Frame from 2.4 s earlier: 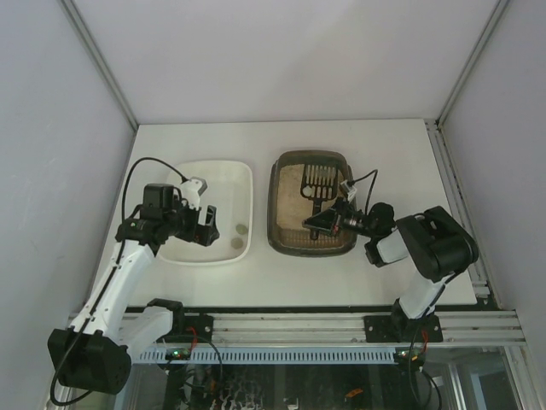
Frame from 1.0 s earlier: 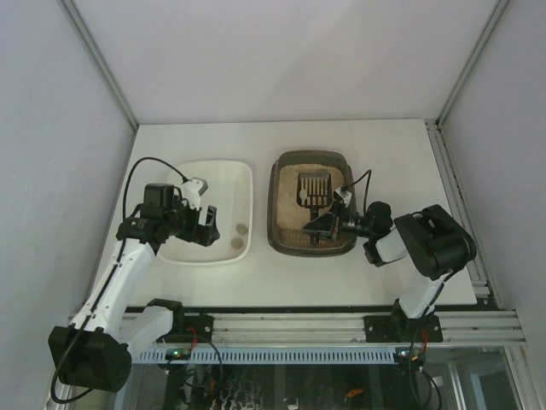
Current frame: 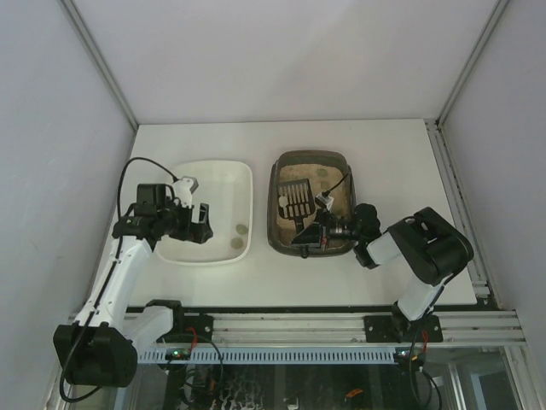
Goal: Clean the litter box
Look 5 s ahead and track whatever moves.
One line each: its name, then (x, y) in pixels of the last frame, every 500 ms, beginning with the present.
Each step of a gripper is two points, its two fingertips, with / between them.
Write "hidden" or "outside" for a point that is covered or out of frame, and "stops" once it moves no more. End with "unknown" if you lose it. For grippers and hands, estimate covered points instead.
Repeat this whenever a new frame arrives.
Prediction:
black slotted litter scoop: (297, 208) (265, 197) (242, 213) (271, 202) (326, 174) (330, 196) (332, 197) (329, 195) stops
grey-green litter clump: (283, 202) (254, 195) hidden hidden (215, 249) stops
robot's left gripper: (186, 227)/(211, 233) (178, 235)/(201, 236) (176, 237)/(197, 239) (176, 235)/(197, 237) (214, 182)/(239, 184) (256, 191)/(279, 184) (256, 186)/(278, 179) (256, 188)/(278, 182) (256, 188)/(278, 182) (254, 188)/(277, 183) (249, 187)/(272, 182)
robot's right gripper: (289, 243)/(289, 243) (259, 229)/(259, 229) (258, 248)/(259, 247) (265, 242)/(266, 241) (327, 211)/(328, 210) (331, 239)/(332, 239) (339, 241)/(340, 241) (340, 241)/(342, 241) (323, 236)/(325, 236) (322, 233)/(323, 233) (330, 238)/(332, 239)

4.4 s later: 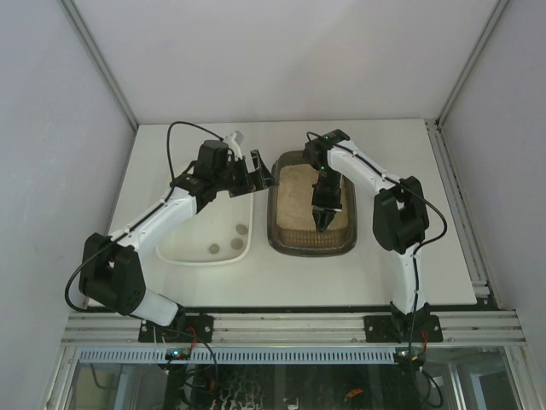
black slotted litter scoop: (326, 190) (329, 193) (328, 192) (323, 193) (318, 195) (317, 202) (315, 208) (307, 204) (300, 203) (293, 203) (299, 206)
robot's left gripper: (255, 188)/(277, 182) (249, 186)/(273, 181) (247, 187)/(270, 183) (240, 190)/(265, 187) (231, 198)/(257, 196) (227, 197)/(253, 194) (226, 199)/(252, 196) (228, 206)/(253, 203) stops
robot's right gripper: (322, 233)/(323, 233) (330, 237)/(332, 237) (321, 234)/(322, 235) (311, 228)/(313, 229) (299, 224)/(300, 225) (306, 225)/(307, 226) (310, 235)/(311, 236) (302, 234)/(303, 235) (292, 233)/(293, 233) (284, 229)/(285, 230) (296, 237)/(297, 237)

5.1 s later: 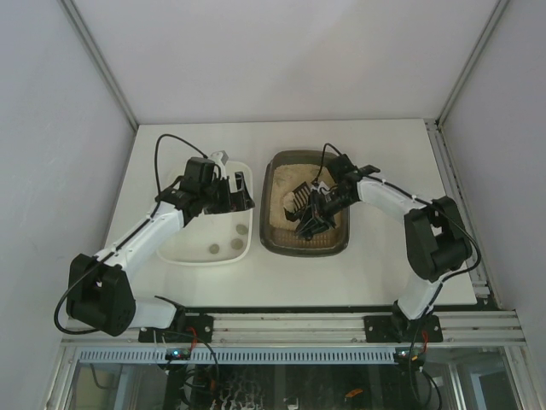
black slotted litter scoop: (300, 207) (309, 212) (309, 201) (314, 195) (318, 195) (306, 194) (311, 195) (302, 192) (269, 177) (231, 203) (247, 201)
grey-green litter clump: (288, 201) (297, 204) (298, 191) (304, 184) (309, 195) (301, 193) (314, 192) (295, 193) (270, 174) hidden (223, 237)
robot's left gripper: (227, 207)/(253, 204) (206, 202)/(231, 204) (171, 204)/(202, 208) (166, 215)/(197, 221) (165, 215)/(196, 220) (166, 216)/(197, 221) (170, 220)/(200, 225) (171, 223)/(200, 227) (152, 235)/(179, 232) (151, 239)/(176, 235) (162, 227)/(188, 228)
robot's right gripper: (296, 236)/(297, 237) (301, 244)/(302, 245) (297, 237)/(298, 237) (299, 232)/(299, 232) (306, 222)/(306, 223) (293, 222)/(293, 222) (297, 222)/(297, 223) (291, 225)/(291, 226) (258, 209)/(259, 209) (251, 238)/(252, 237) (266, 227)/(267, 226)

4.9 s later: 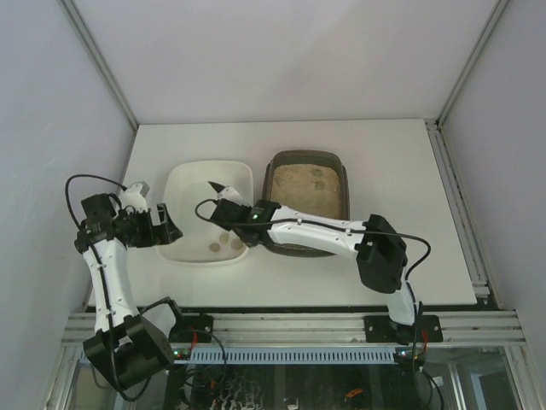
black slotted litter scoop: (232, 208) (312, 174) (300, 185) (295, 188) (291, 188) (284, 187) (286, 190) (300, 202) (313, 199) (316, 192) (275, 179)
grey-green litter clump: (281, 182) (281, 182) (281, 182) (281, 182) (279, 182) (275, 183) (277, 187) (289, 196) (302, 196) (308, 193) (269, 183)
robot's left gripper: (156, 236)/(181, 233) (212, 157)/(237, 157) (260, 169)/(284, 165) (258, 169)/(281, 165) (267, 177)/(287, 171) (264, 175)/(282, 167) (249, 165)/(267, 158) (206, 170)/(231, 171) (187, 195)/(215, 195) (184, 195)/(213, 195) (174, 193)/(202, 189)
robot's right gripper: (259, 232)/(260, 231) (311, 212)/(312, 212) (299, 224)/(300, 224) (296, 221)/(297, 221) (288, 219)/(289, 219) (277, 216)/(279, 217) (282, 221)/(283, 222) (290, 233)/(291, 233) (292, 232)/(292, 232) (299, 227)/(299, 227) (265, 222)/(266, 222)

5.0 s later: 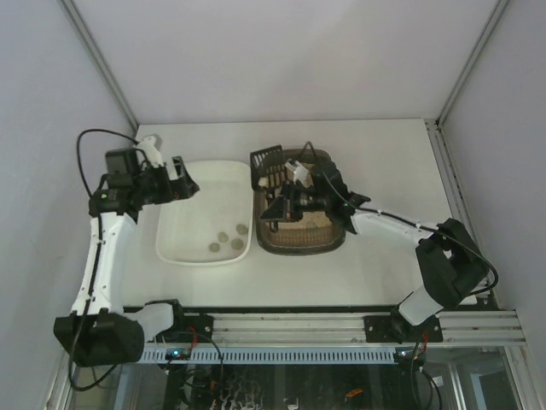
black slotted litter scoop: (269, 178) (232, 203) (235, 207) (281, 176) (308, 187) (310, 183) (312, 182) (310, 184) (311, 186) (313, 192) (310, 201)
grey-green litter clump: (263, 182) hidden hidden (232, 231) stops
grey-green litter clump: hidden (311, 183) (311, 183) hidden hidden hidden hidden hidden hidden hidden (299, 197)
robot's left gripper: (170, 192)/(197, 187) (166, 199)/(183, 189) (160, 202)/(181, 196) (195, 195)/(219, 195) (245, 181)/(265, 172) (251, 183)/(270, 172) (248, 186)/(267, 176) (243, 190)/(262, 180) (239, 193)/(258, 184) (221, 196)/(241, 188) (196, 212)/(220, 207)
robot's right gripper: (260, 220)/(261, 220) (245, 237)/(246, 237) (263, 231)/(264, 230) (302, 204)/(303, 204) (327, 228)/(328, 227) (327, 219)/(329, 219) (324, 219)/(325, 218) (313, 219)/(314, 219) (306, 219)/(308, 219) (304, 227)/(305, 227) (300, 236)/(301, 236)

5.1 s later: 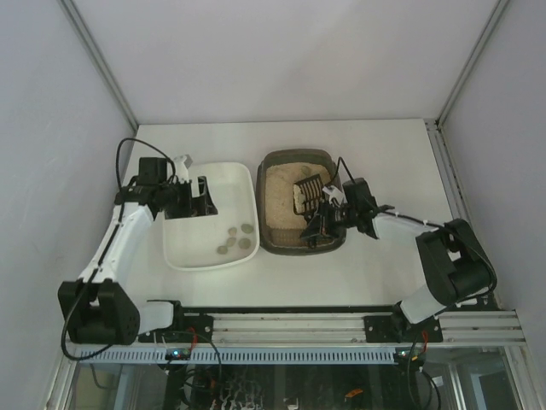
black slotted litter scoop: (309, 202) (308, 198) (309, 195) (313, 193) (308, 191) (301, 200) (299, 188) (270, 189) (241, 199) (285, 181) (303, 183)
grey-green litter clump: (299, 197) (297, 194) (299, 193) (305, 192) (303, 190) (298, 202) (293, 187) (253, 209) (213, 237) (188, 228) (181, 223)
robot's left gripper: (191, 214)/(216, 211) (177, 227)/(205, 226) (165, 225)/(195, 224) (165, 225)/(195, 224) (164, 225)/(193, 223) (165, 225)/(194, 223) (160, 229)/(189, 227) (168, 224)/(189, 220) (155, 225)/(179, 218) (172, 216)/(198, 210) (203, 182)/(225, 175)
robot's right gripper: (300, 238)/(301, 238) (293, 231)/(293, 231) (297, 226)/(297, 226) (296, 225)/(296, 226) (292, 223)/(292, 223) (291, 230)/(291, 230) (285, 219)/(285, 220) (253, 209)/(254, 209) (264, 228)/(265, 227) (305, 205)/(306, 205) (325, 217)/(326, 217)

